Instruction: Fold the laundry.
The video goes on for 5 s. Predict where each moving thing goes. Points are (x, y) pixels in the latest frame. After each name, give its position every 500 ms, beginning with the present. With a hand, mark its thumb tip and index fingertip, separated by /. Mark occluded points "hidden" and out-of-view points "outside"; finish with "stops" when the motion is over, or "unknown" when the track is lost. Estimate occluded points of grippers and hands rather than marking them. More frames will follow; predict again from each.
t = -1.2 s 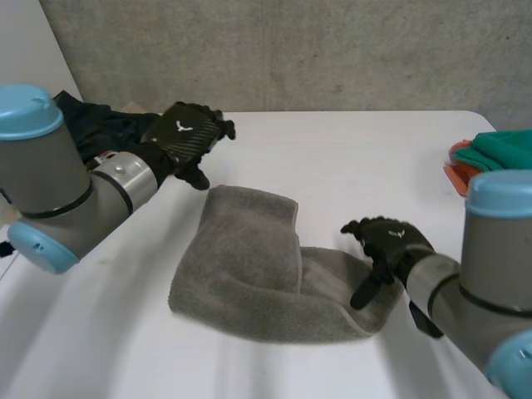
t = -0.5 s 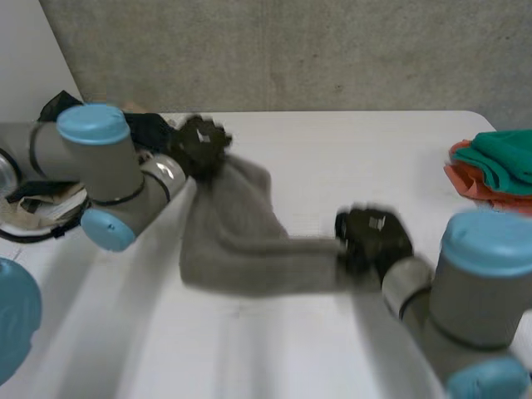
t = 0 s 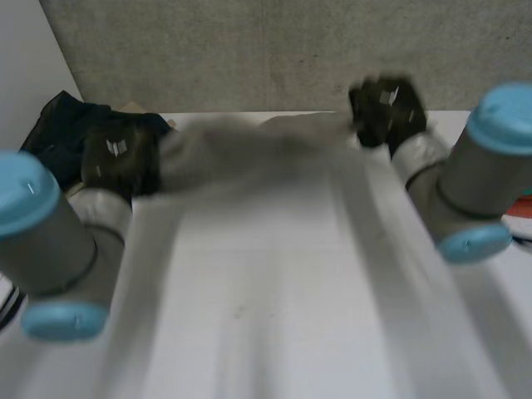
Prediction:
gray towel: (254, 150) (254, 213) (254, 228) (270, 206) (291, 179) (266, 125) (278, 206) (270, 210) (274, 207) (281, 201) (286, 187)
left black-gloved robot hand: (153, 185)/(158, 162) (170, 230)/(197, 181) (193, 245)/(221, 212) (182, 189)/(201, 163) (162, 116)/(170, 93) (158, 150)/(165, 123) (141, 268)/(165, 209) (126, 248)/(160, 204) (137, 250)/(176, 206) (150, 253)/(183, 223) (120, 161)/(134, 138)
right black-gloved robot hand: (367, 141)/(357, 123) (363, 238)/(341, 203) (370, 250)/(349, 213) (382, 194)/(365, 163) (394, 126)/(382, 101) (393, 119)/(381, 93) (387, 247)/(363, 211) (387, 253)/(362, 217) (392, 247)/(367, 212) (402, 238)/(378, 204) (452, 156)/(426, 124)

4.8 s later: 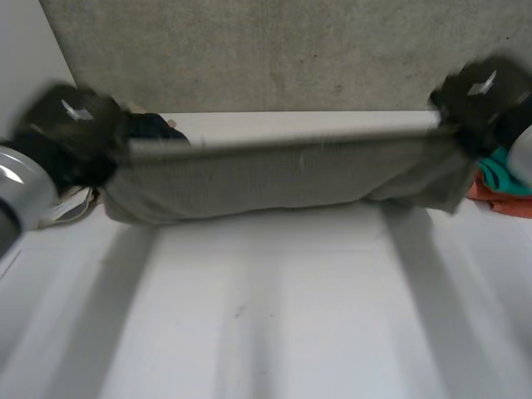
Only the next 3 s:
gray towel: (283, 173) (291, 208) (258, 75) (275, 184) (275, 207) (277, 206) (281, 201)
left black-gloved robot hand: (103, 176)/(122, 151) (145, 139)/(152, 118) (113, 85)/(116, 60) (131, 260)/(151, 198) (133, 255)/(163, 198) (131, 277)/(153, 236) (127, 250)/(143, 220)
right black-gloved robot hand: (470, 150)/(441, 115) (425, 165)/(403, 138) (452, 58)/(443, 29) (423, 210)/(402, 176) (412, 244)/(388, 207) (417, 244)/(396, 209) (418, 237)/(410, 207)

